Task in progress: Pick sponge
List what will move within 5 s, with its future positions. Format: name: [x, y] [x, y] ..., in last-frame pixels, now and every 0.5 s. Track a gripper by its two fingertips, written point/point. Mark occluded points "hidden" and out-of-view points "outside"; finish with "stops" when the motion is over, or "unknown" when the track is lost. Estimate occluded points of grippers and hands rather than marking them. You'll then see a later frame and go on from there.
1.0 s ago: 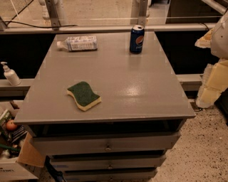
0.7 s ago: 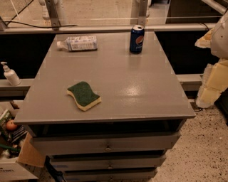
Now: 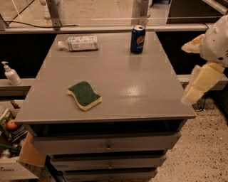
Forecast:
green and yellow sponge: [84, 95] [84, 95] [84, 95] [84, 95] [84, 95] [84, 95] [84, 95] [83, 95] [82, 95] [86, 89] [91, 77]
robot gripper: [183, 48]/[185, 102] [156, 50]/[158, 100] [129, 49]/[131, 98] [128, 49]/[129, 98] [121, 51]/[120, 98] [112, 55]/[109, 99] [102, 61]/[97, 103] [92, 69]/[88, 106] [83, 83]/[81, 108] [87, 78]/[85, 103] [93, 66]/[90, 91]

